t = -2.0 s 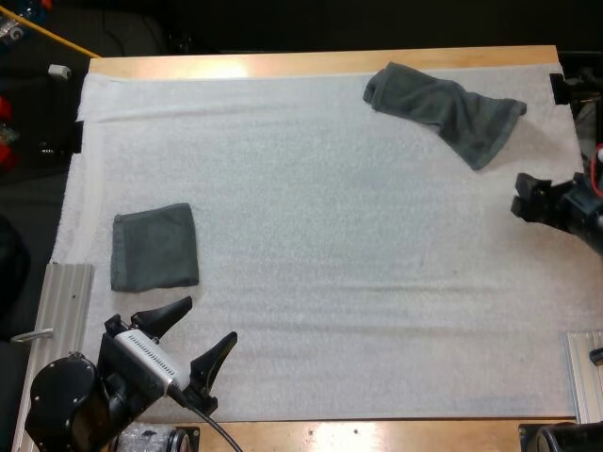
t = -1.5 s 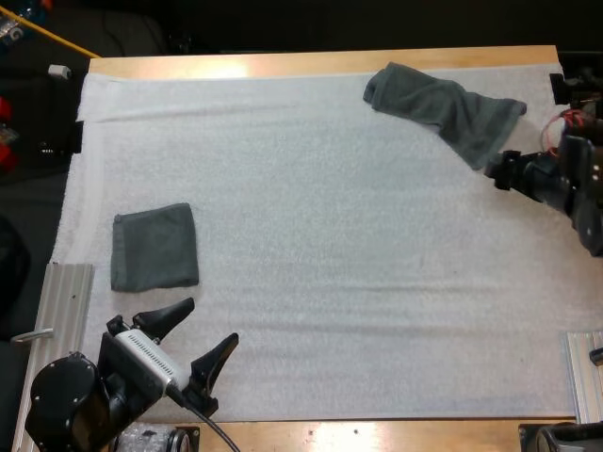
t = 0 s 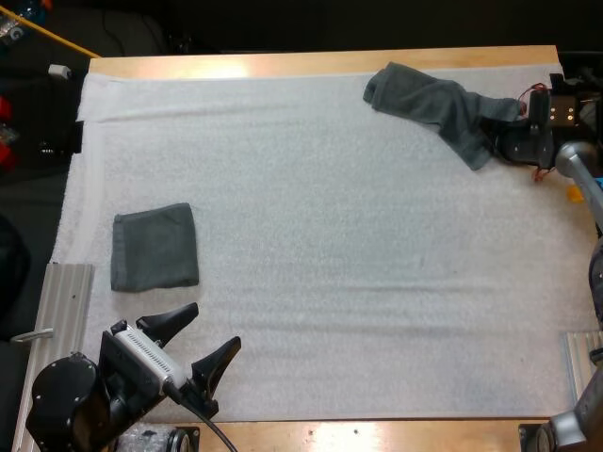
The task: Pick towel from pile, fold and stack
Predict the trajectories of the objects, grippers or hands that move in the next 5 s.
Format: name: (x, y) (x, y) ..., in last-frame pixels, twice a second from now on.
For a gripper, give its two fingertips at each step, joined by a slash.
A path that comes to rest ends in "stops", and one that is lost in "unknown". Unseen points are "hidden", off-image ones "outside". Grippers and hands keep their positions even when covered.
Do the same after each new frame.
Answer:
dark gray towel: (445, 110) (437, 110) (443, 154) (393, 217) (365, 230) (378, 216) (377, 211) stops
robot's left gripper: (198, 315)/(235, 342) (199, 321)/(236, 346) (199, 321)/(236, 346) (199, 321)/(236, 346) (199, 321)/(236, 346) (199, 321)/(236, 346) (200, 321)/(236, 346) (203, 323)/(239, 348) (209, 333)/(242, 358) stops
robot's right gripper: (498, 135)/(504, 136) (495, 122)/(495, 122) (473, 112)/(474, 112) (394, 176)/(394, 176) (377, 163)/(378, 163) (382, 145)/(427, 134) (429, 178)/(475, 158) (446, 194)/(491, 173) (459, 191)/(501, 177) (452, 195)/(483, 187) (438, 207)/(466, 201)

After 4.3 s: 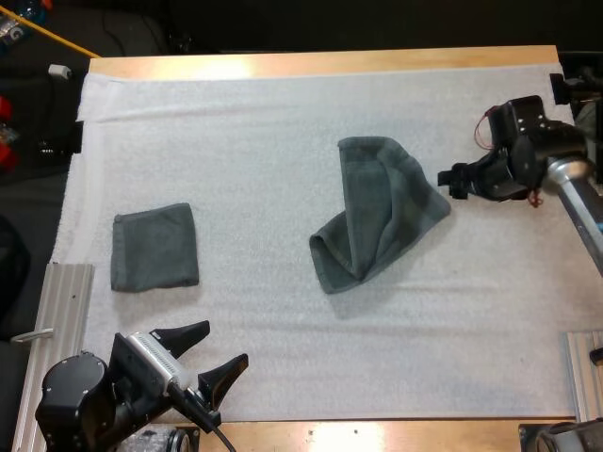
dark gray towel: (377, 211) (377, 211) (377, 211) (377, 211) (378, 212) (388, 229) (389, 233) (391, 236) stops
robot's left gripper: (209, 333)/(243, 358) (207, 331)/(241, 356) (205, 330)/(240, 354) (205, 330)/(240, 354) (205, 330)/(240, 354) (223, 313)/(255, 336) (272, 292)/(303, 320) (295, 278)/(327, 302) (315, 265)/(342, 293) (330, 261)/(350, 294) (335, 276)/(341, 285)
robot's right gripper: (458, 189)/(497, 178) (442, 209)/(470, 202) (435, 201)/(462, 197) (438, 204)/(459, 201) (451, 203)/(453, 203) (475, 241)/(476, 240) (472, 240)/(474, 239) (472, 259)/(474, 258) stops

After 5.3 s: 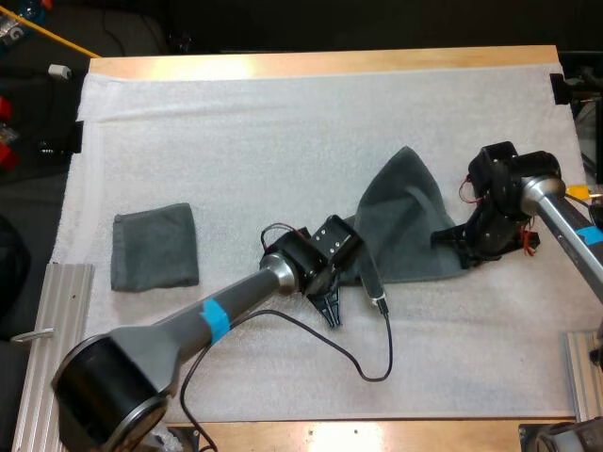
dark gray towel: (397, 232) (395, 244) (391, 265) (385, 298) (375, 302) (371, 273) (373, 258) (372, 253) stops
robot's left gripper: (336, 274)/(338, 278) (326, 252)/(327, 254) (310, 269)/(311, 270) (292, 307)/(293, 309) (305, 258)/(306, 259) (307, 205)/(308, 206) (309, 182)/(310, 183) (296, 168)/(310, 177) (276, 157)/(311, 175) (244, 189)/(284, 202) (220, 245)/(260, 257)
robot's right gripper: (472, 258)/(473, 257) (486, 240)/(488, 240) (476, 259)/(478, 259) (477, 318)/(478, 317) (440, 257)/(441, 257) (442, 209)/(444, 209) (435, 182)/(437, 182) (427, 162)/(438, 165) (412, 151)/(447, 144) (450, 209)/(488, 191) (477, 260)/(519, 240)

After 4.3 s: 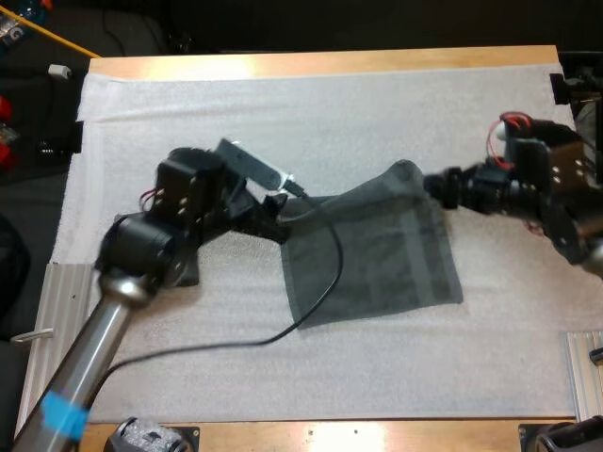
robot's left gripper: (253, 173)/(292, 188) (223, 223)/(264, 237) (224, 288)/(261, 297) (224, 301)/(261, 308) (224, 301)/(261, 308) (227, 302)/(263, 310) (228, 302)/(264, 310) (266, 307)/(298, 308) (285, 315)/(315, 311) (300, 327)/(327, 315) (313, 323)/(338, 311)
robot's right gripper: (433, 184)/(470, 170) (469, 241)/(509, 222) (479, 280)/(519, 262) (462, 290)/(499, 278) (446, 291)/(479, 284) (446, 293)/(471, 289) (457, 295)/(461, 295) (462, 295)/(462, 295) stops

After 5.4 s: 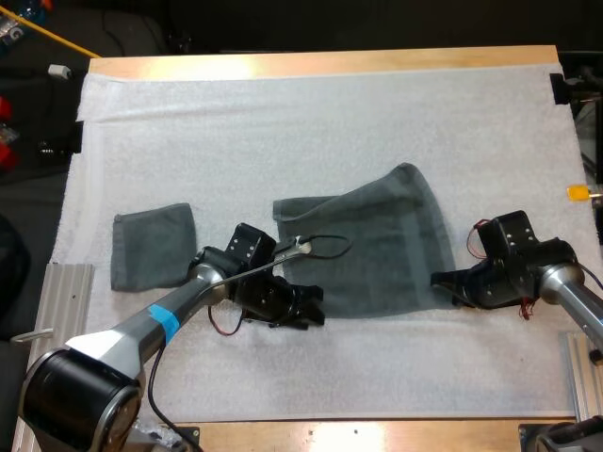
dark gray towel: (369, 252) (371, 257) (374, 299) (374, 314) (370, 317) (367, 317) (364, 314) (362, 310) stops
robot's left gripper: (317, 319)/(331, 312) (317, 316)/(317, 316) (309, 350)/(310, 350) (301, 337)/(301, 338) (295, 365)/(296, 365) (313, 355)/(313, 355) (308, 309)/(309, 309) (298, 303)/(298, 303) (295, 297)/(308, 297) (290, 266)/(320, 268) (267, 279)/(297, 285)
robot's right gripper: (462, 296)/(463, 296) (465, 304)/(466, 304) (476, 336)/(477, 336) (483, 343)/(483, 343) (480, 356)/(481, 356) (458, 324)/(459, 324) (440, 292)/(441, 292) (439, 276)/(440, 276) (433, 268)/(445, 271) (432, 262)/(457, 260) (471, 297)/(500, 288)

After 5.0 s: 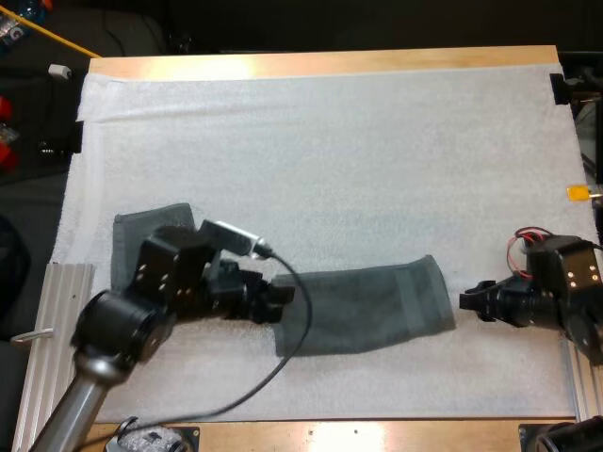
dark gray towel: (362, 308) (362, 308) (362, 308) (362, 308) (362, 308) (364, 311) (428, 315) (412, 316) (398, 316) (393, 316) (392, 317)
robot's left gripper: (267, 279)/(297, 285) (253, 316)/(283, 321) (253, 327)/(282, 331) stops
robot's right gripper: (471, 297)/(500, 288) (466, 288)/(506, 276) (440, 295)/(476, 287) (425, 300)/(457, 294) (423, 306)/(450, 301) (436, 311)/(437, 310) (509, 313)/(510, 313) (465, 305)/(465, 305) (399, 298)/(400, 298) (383, 311)/(389, 311) (364, 312)/(396, 311)

